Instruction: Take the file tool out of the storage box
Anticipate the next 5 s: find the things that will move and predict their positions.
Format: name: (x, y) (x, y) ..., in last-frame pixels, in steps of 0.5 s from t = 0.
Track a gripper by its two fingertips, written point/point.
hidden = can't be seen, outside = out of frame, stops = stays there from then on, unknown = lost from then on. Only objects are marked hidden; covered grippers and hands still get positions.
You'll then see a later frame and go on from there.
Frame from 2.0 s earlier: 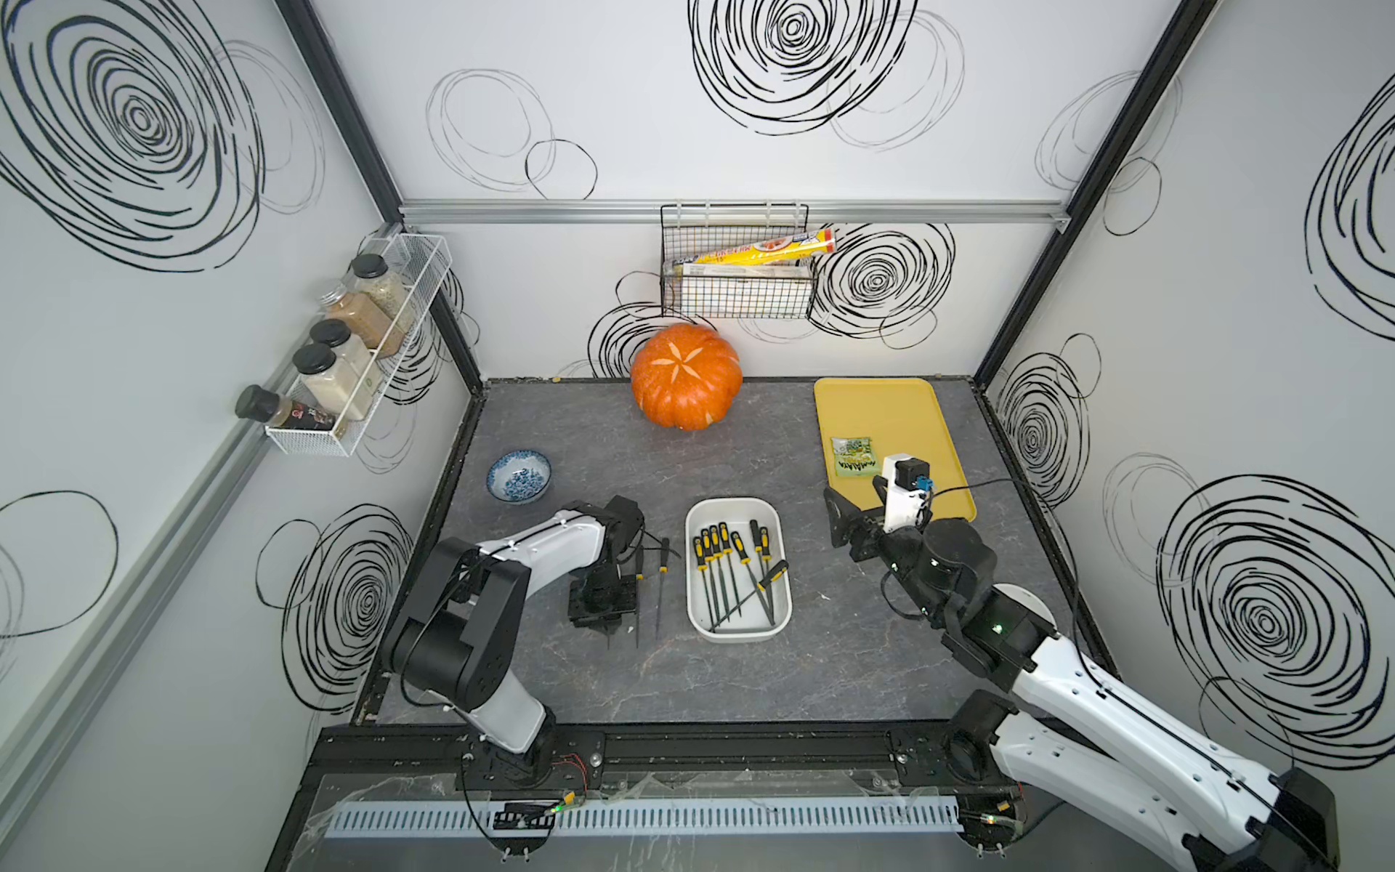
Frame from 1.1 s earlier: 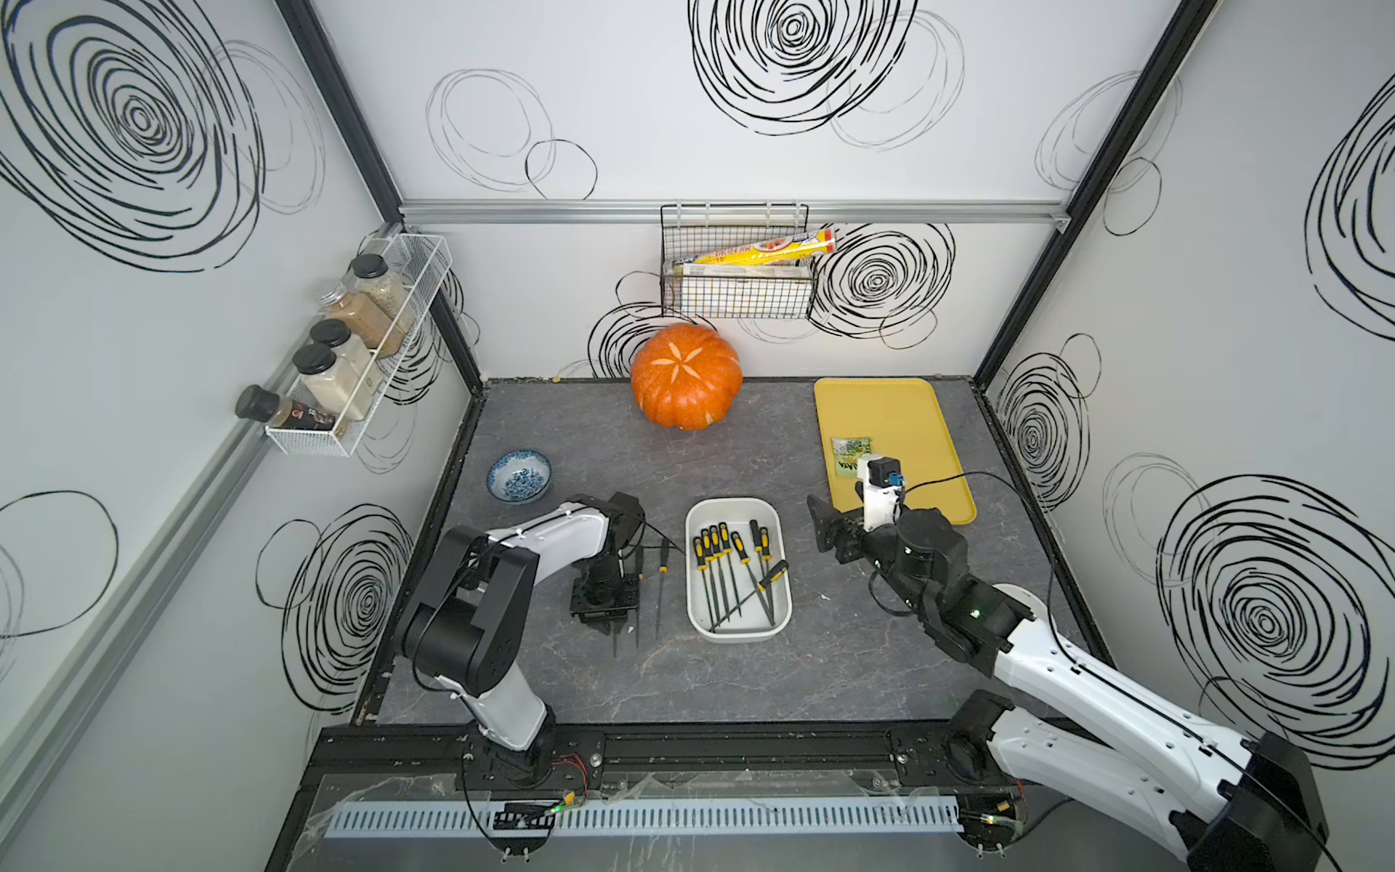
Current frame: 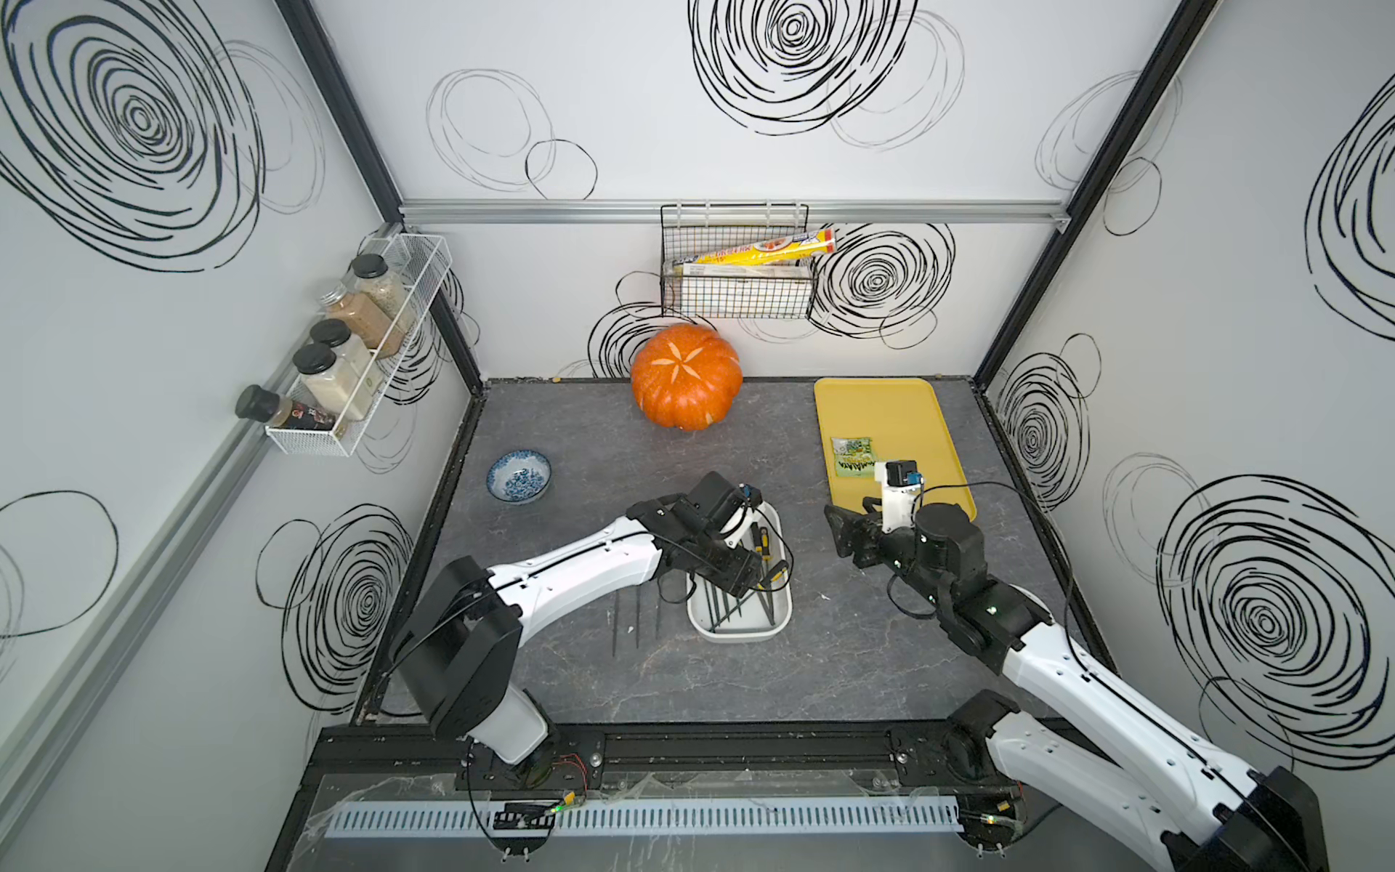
file with black and yellow handle: (750, 593) (750, 593) (748, 591) (737, 570) (727, 549) (730, 554) (732, 549) (809, 534) (819, 569) (816, 583) (805, 586)
robot's left gripper: (728, 562)/(759, 581) (752, 562)/(778, 587) (762, 571)/(769, 577) (719, 486)/(728, 490) (726, 515)/(733, 519) (735, 522)/(742, 526) (715, 517)/(752, 540) (682, 517)/(724, 537) (682, 525)/(725, 542) stops
robot's right gripper: (824, 509)/(861, 502) (831, 510)/(866, 503) (831, 509)/(867, 503) (788, 535)/(816, 517) (739, 583)/(746, 558) (723, 582)/(726, 575) (727, 577)/(728, 576) (802, 559)/(804, 558) (817, 598)/(820, 598) (817, 615)/(820, 615) (803, 616)/(805, 616)

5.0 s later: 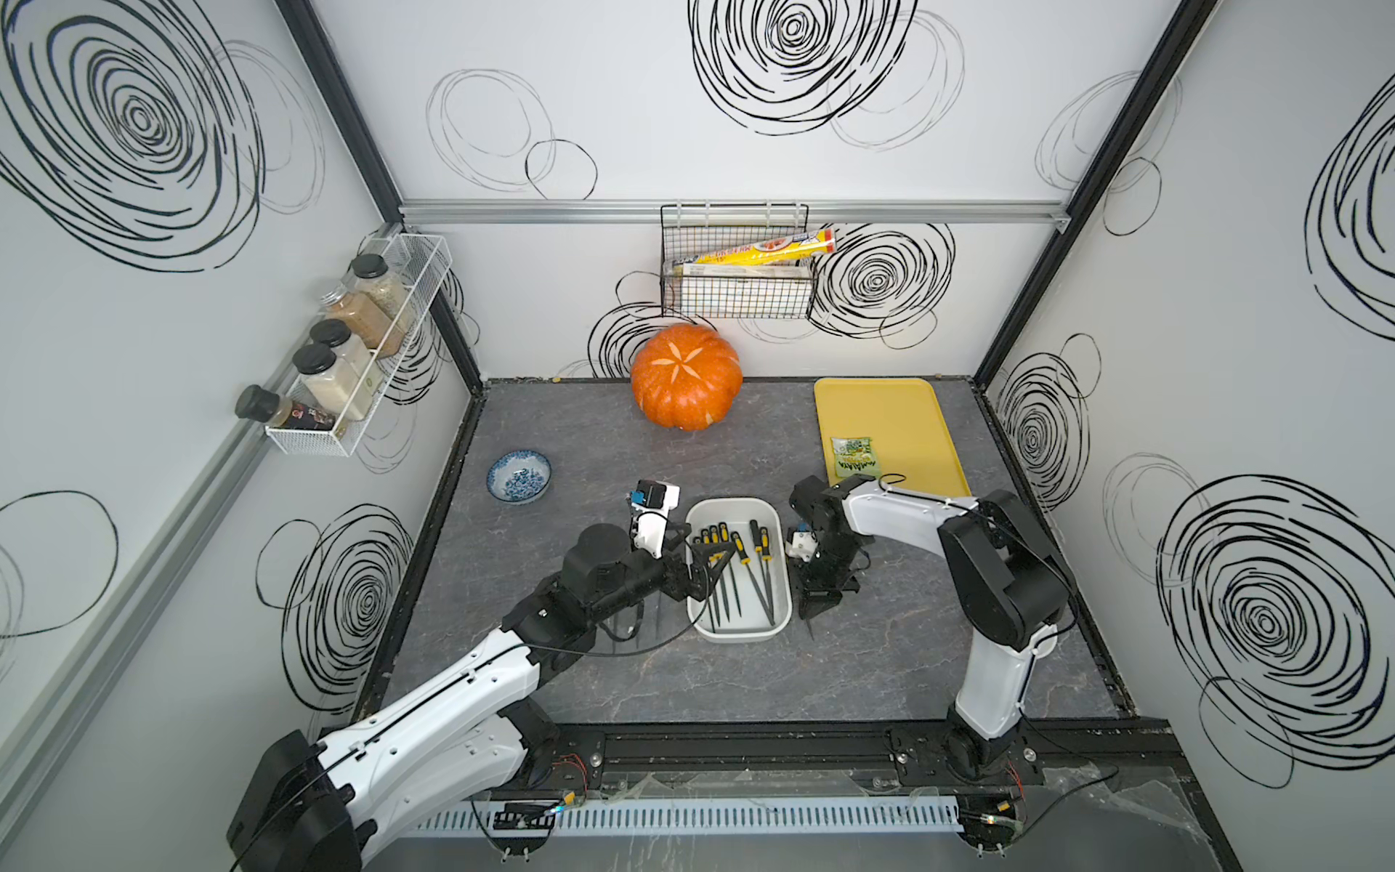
file with black and yellow handle: (752, 576) (752, 576) (752, 576) (752, 576) (752, 576) (752, 576) (753, 575) (743, 561) (721, 543) stops
robot's left gripper: (691, 528)/(733, 547) (692, 527)/(734, 546) (692, 529)/(735, 548) (692, 550)/(731, 566) (676, 561)/(711, 571) (677, 565)/(713, 575) (677, 567)/(714, 577) (686, 572)/(719, 582) (709, 588)/(739, 606) (722, 593)/(736, 601) (729, 597)/(731, 598)
robot's right gripper: (803, 617)/(805, 617) (801, 618)/(806, 618) (798, 617)/(807, 617) (797, 539)/(808, 537) (730, 541)/(739, 537) (734, 539)/(743, 535) (730, 547)/(739, 542) (721, 509)/(728, 506) (700, 499)/(705, 496) (713, 510)/(716, 508) (724, 518)/(734, 512)

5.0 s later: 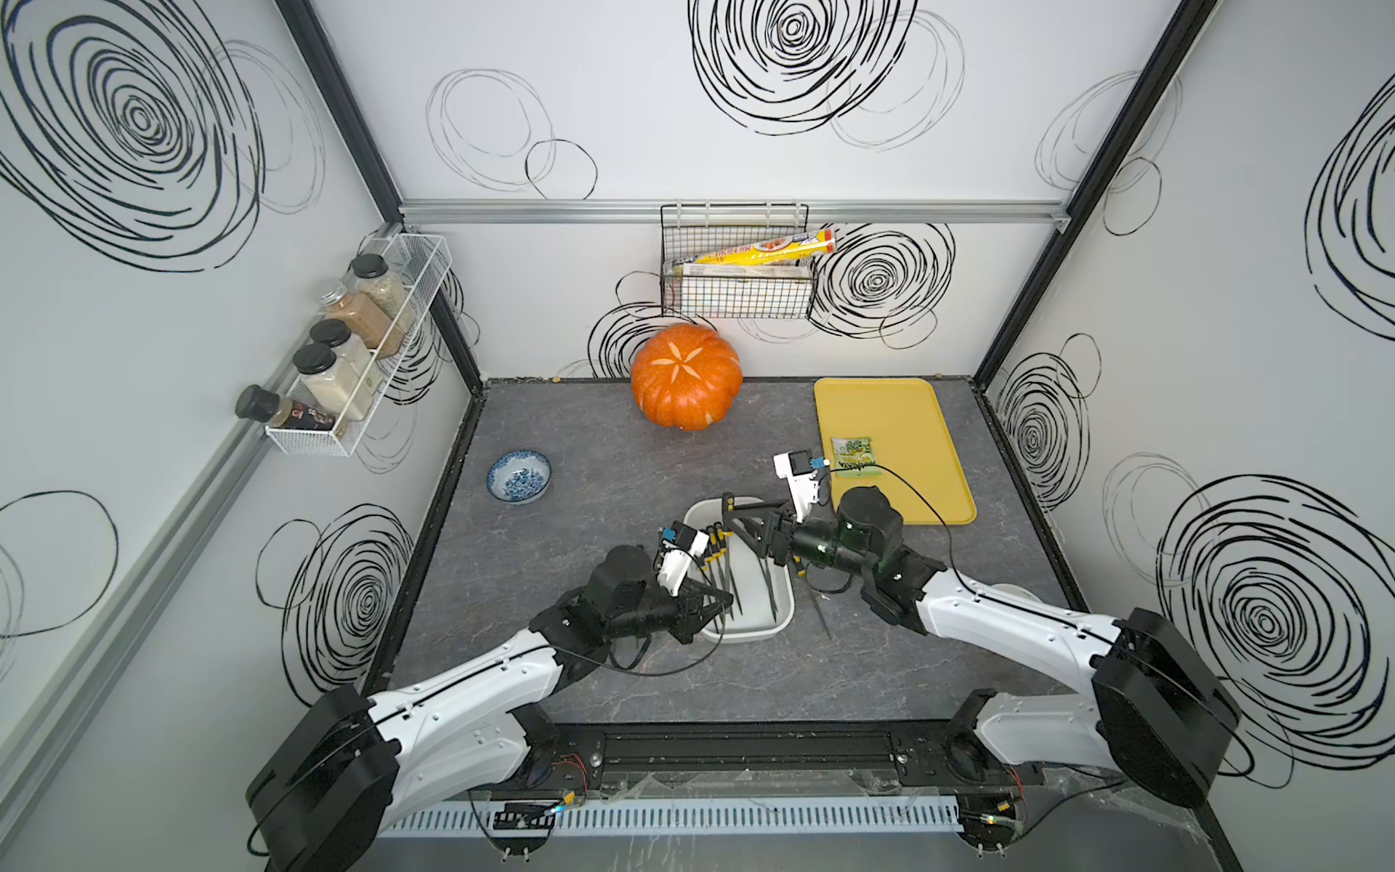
file with black and yellow handle: (726, 552) (668, 532) (607, 572) (596, 585) stops
robot's left gripper: (730, 598)/(731, 599) (678, 572)/(680, 572) (593, 626)/(596, 625) (590, 632)/(593, 632) (590, 632)/(598, 633) (589, 623)/(611, 623) (631, 576)/(652, 574) (643, 581)/(661, 579) (666, 574)/(686, 573) (698, 583)/(721, 590) (724, 598)/(749, 608)
robot's right gripper: (724, 517)/(733, 512) (740, 492)/(762, 478) (767, 505)/(792, 490) (770, 504)/(794, 488) (747, 528)/(765, 518) (716, 546)/(727, 539) (716, 540)/(726, 534) (722, 536)/(730, 532) (723, 544)/(729, 541) (715, 534)/(721, 531) (712, 538)/(715, 535)

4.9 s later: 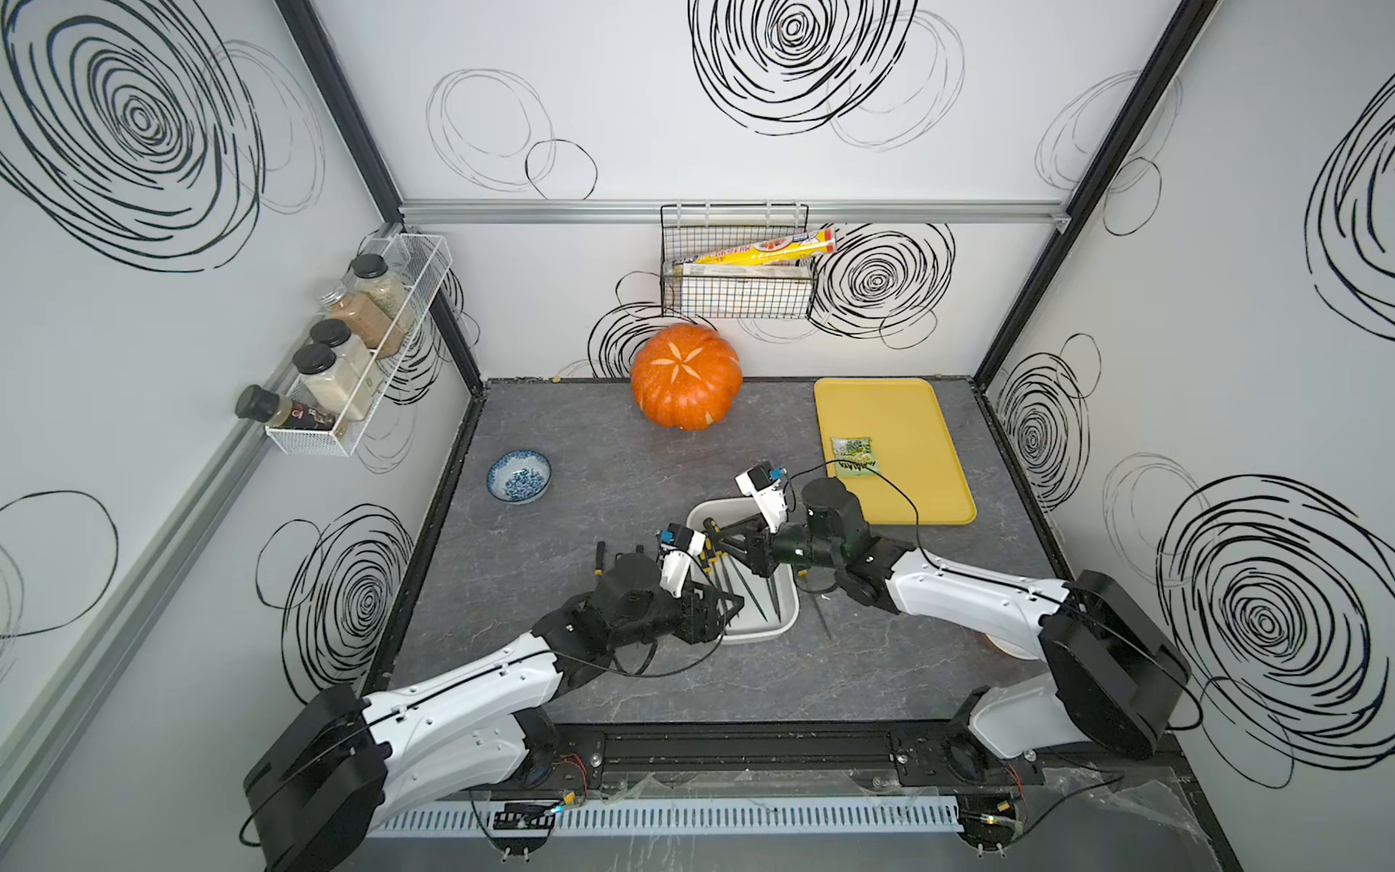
file with black and yellow handle: (737, 567) (739, 566) (754, 563) (755, 564) (735, 563) (636, 581) (583, 610) (574, 617) stops
robot's left gripper: (717, 593)/(743, 603) (742, 598)/(764, 611) (755, 608)/(772, 620) (768, 611)/(771, 613) (753, 603)/(757, 604) (644, 630)/(649, 630) (576, 655)/(581, 655) (564, 662)/(569, 662) (568, 651)/(572, 652) stops
robot's right gripper: (712, 539)/(716, 536) (726, 539)/(728, 536) (741, 535)/(744, 531) (747, 534)/(749, 531) (753, 535)/(763, 521) (761, 507)/(782, 489) (777, 503)/(800, 486) stops

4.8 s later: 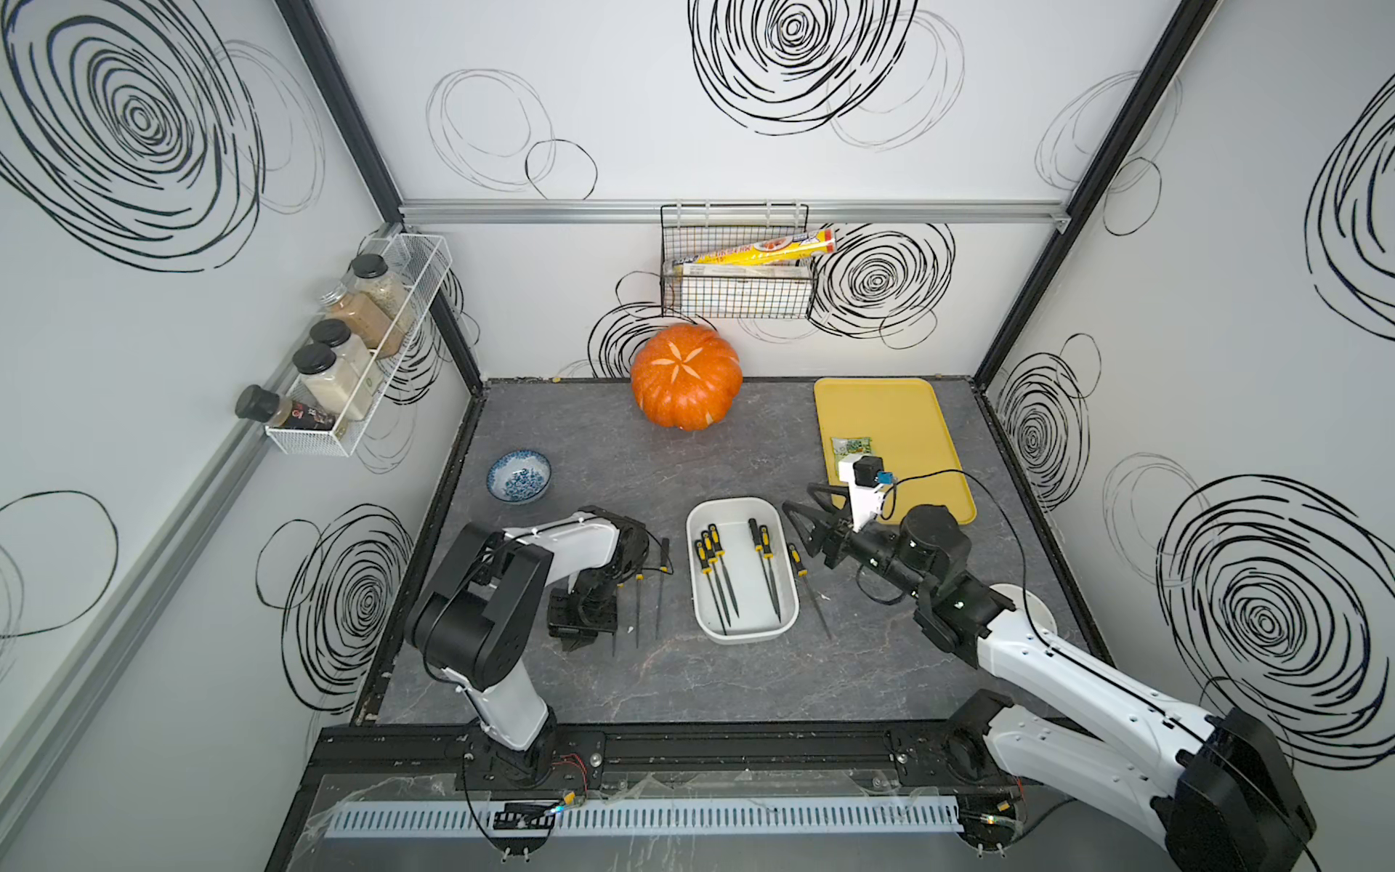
file with black and yellow handle: (763, 567) (763, 567) (763, 567) (763, 567) (763, 567) (763, 567) (763, 567) (760, 567) (753, 567) (741, 562) (727, 551)
robot's left gripper: (565, 649)/(570, 650) (564, 644)/(578, 645) (610, 581)/(637, 577) (656, 544)/(683, 541) (735, 524)/(759, 524) (735, 540)/(757, 540) (734, 542)/(756, 542) (739, 543)/(761, 543) (742, 537)/(753, 537) (748, 534)/(752, 535) (720, 501)/(727, 501)
robot's right gripper: (784, 505)/(807, 488) (779, 509)/(802, 492) (746, 511)/(761, 502) (745, 534)/(758, 527) (811, 508)/(830, 504) (788, 554)/(802, 551) (785, 556)/(799, 552) (785, 556)/(799, 553) (785, 557)/(800, 554) (785, 556)/(801, 552) (790, 540)/(809, 535)

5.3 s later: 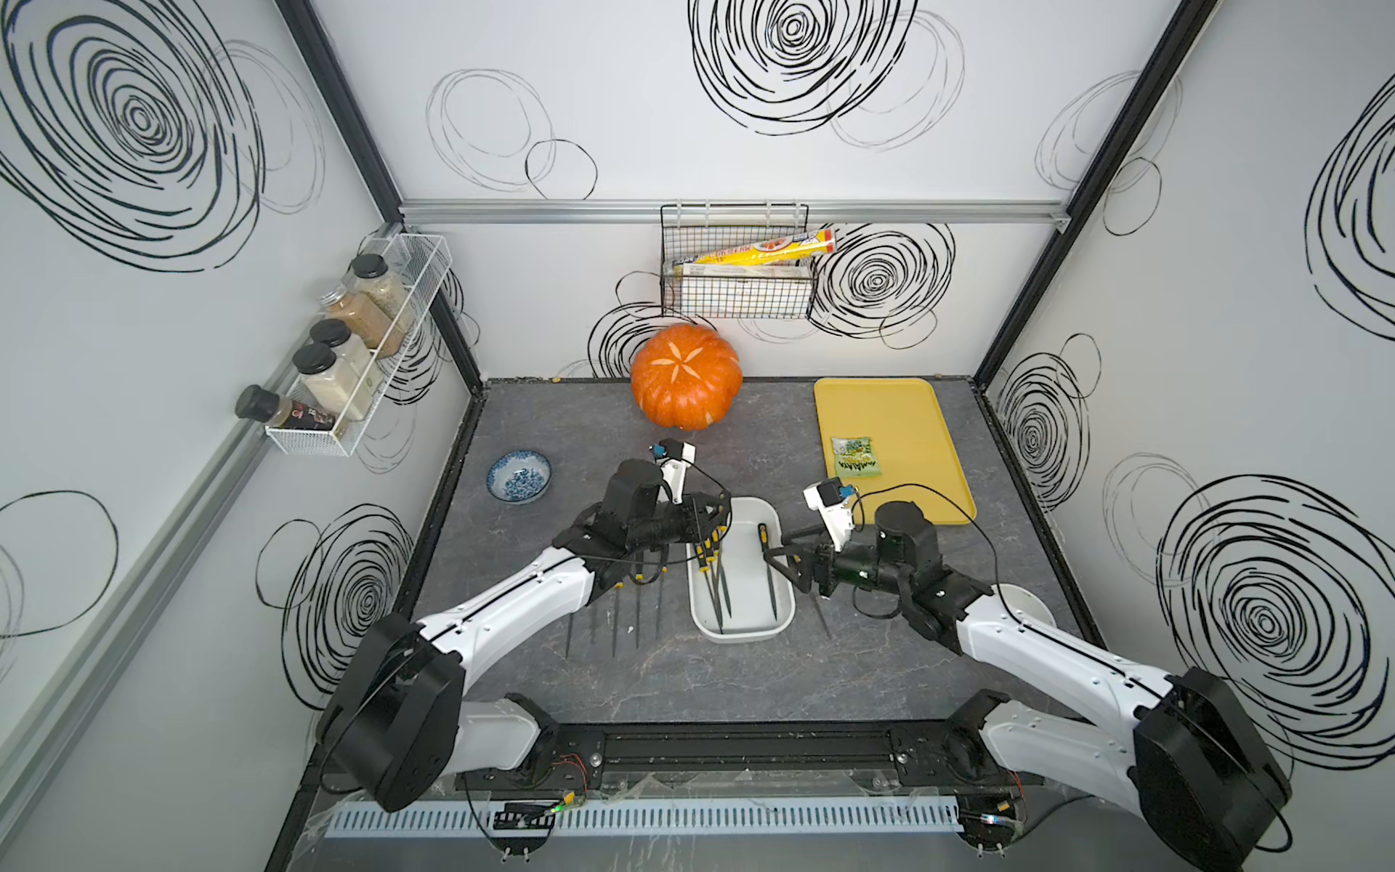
file with black and yellow handle: (719, 543) (731, 535) (735, 542) (749, 547) (819, 560) (836, 582) stops
robot's left gripper: (722, 507)/(729, 507) (736, 500)/(742, 501) (740, 505)/(747, 506) (722, 500)/(761, 509) (723, 509)/(760, 523) (720, 511)/(757, 526) (719, 512)/(756, 526) (718, 516)/(755, 530) (719, 527)/(760, 535) (744, 545)/(777, 552) (745, 547)/(773, 553)
robot's right gripper: (763, 557)/(779, 542) (729, 595)/(734, 580) (722, 593)/(724, 587) (732, 589)/(733, 587) (822, 586)/(825, 586) (854, 620)/(856, 619) (850, 620)/(852, 619) (847, 622)/(856, 618) (840, 611)/(852, 605) (831, 564)/(843, 561) (829, 540)/(842, 536)

